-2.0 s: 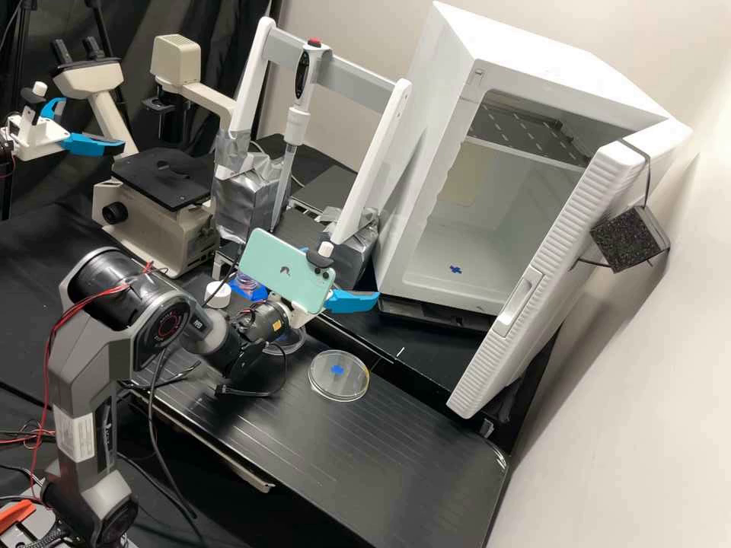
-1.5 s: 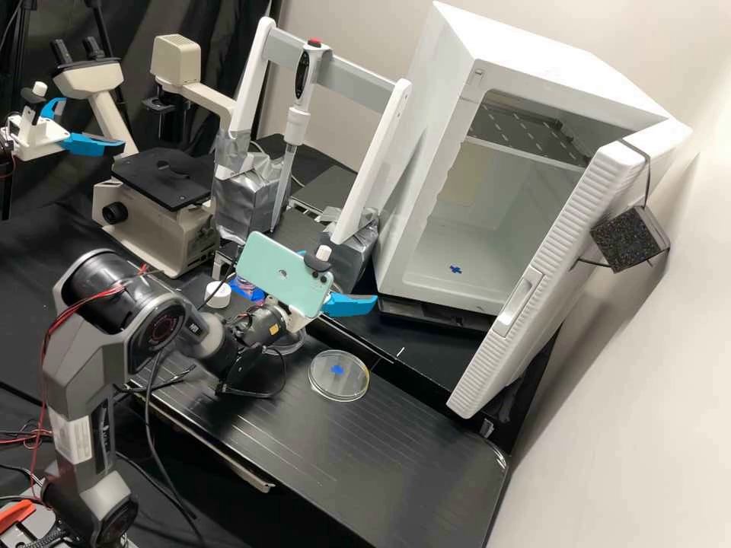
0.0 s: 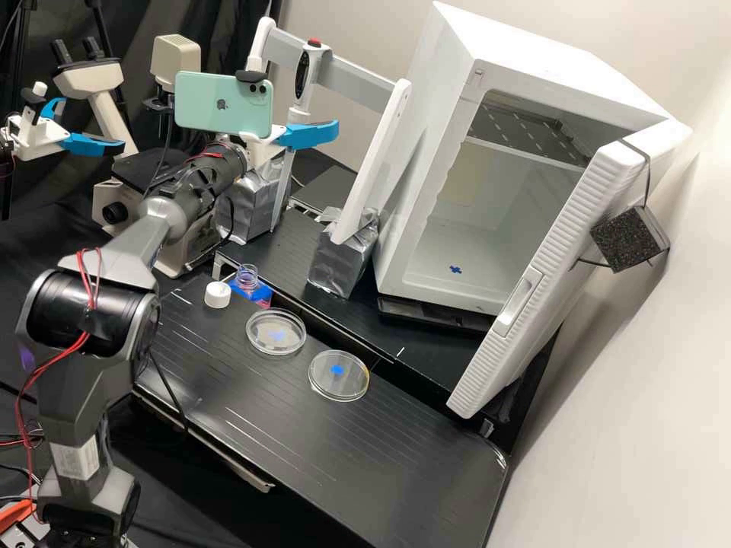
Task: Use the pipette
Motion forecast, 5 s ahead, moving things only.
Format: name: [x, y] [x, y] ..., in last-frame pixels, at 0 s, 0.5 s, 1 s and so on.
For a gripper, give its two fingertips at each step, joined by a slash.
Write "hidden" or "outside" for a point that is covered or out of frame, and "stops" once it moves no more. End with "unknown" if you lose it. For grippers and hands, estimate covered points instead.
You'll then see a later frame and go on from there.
white pipette with red button: [295, 132] [295, 132] [295, 132] [295, 132] [296, 132] [300, 131] [303, 127] [308, 118] [313, 110] [305, 137] [292, 163]
robot's right gripper: [333, 127]/[252, 110] [313, 118]/[297, 115] [317, 122]/[301, 119] [317, 122]/[301, 119] [319, 124]/[303, 121] [317, 120]/[301, 116] [317, 118]/[301, 115] [309, 111]/[293, 106] [338, 88]/[320, 81] [320, 133]/[302, 124] [313, 152]/[296, 143]

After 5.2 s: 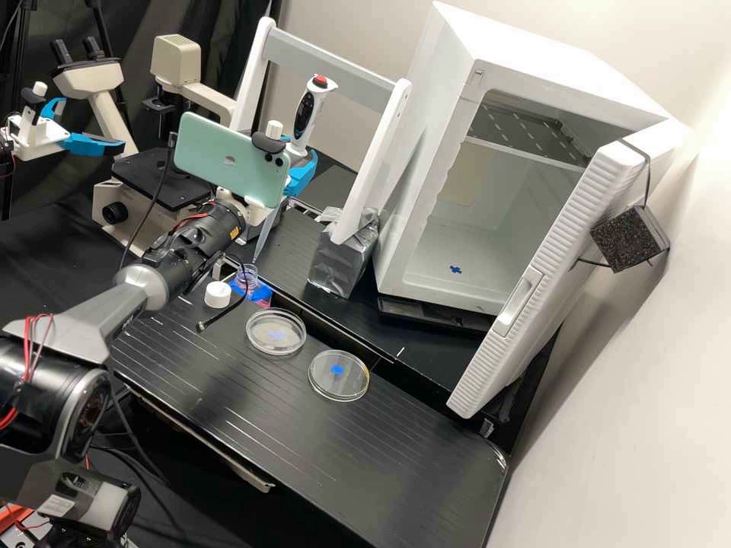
white pipette with red button: [287, 171] [284, 190] [275, 203] [268, 207] [264, 225] [260, 227] [266, 208] [274, 197] [292, 216] [306, 231] [303, 227]
robot's right gripper: [310, 157]/[292, 148] [308, 175]/[292, 167] [294, 197]/[278, 188] [290, 195]/[274, 186] [280, 210]/[264, 202] [274, 225]/[259, 217] [277, 215]/[262, 207] [291, 178]/[274, 167] [307, 193]/[288, 182] [331, 225]/[313, 213] [329, 223]/[310, 211]

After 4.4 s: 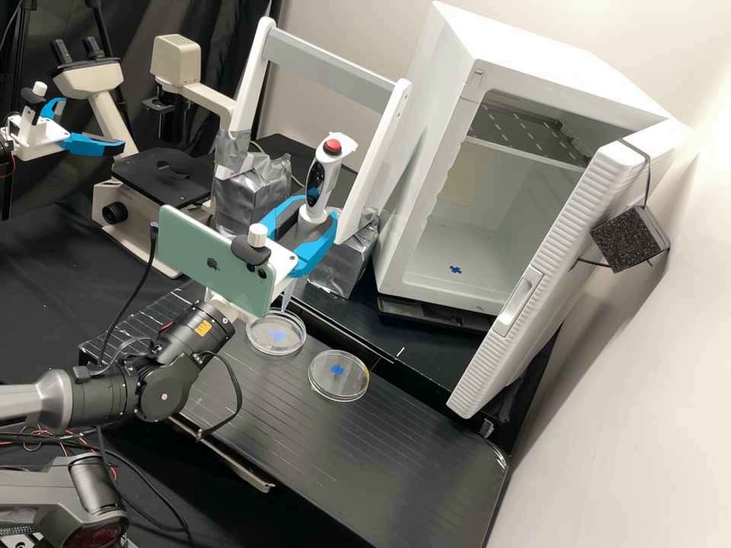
white pipette with red button: [306, 232] [304, 228] [302, 210] [303, 142] [307, 101] [303, 100] [315, 121] [307, 131] [300, 139] stops
robot's right gripper: [331, 222]/[312, 210] [329, 223]/[310, 211] [322, 206]/[303, 195] [326, 132]/[307, 125] [329, 78]/[309, 73] [317, 84]/[299, 82] [335, 100]/[318, 96] [331, 106]/[314, 102] [321, 118]/[304, 114] [350, 129]/[269, 111] [339, 151]/[259, 132]

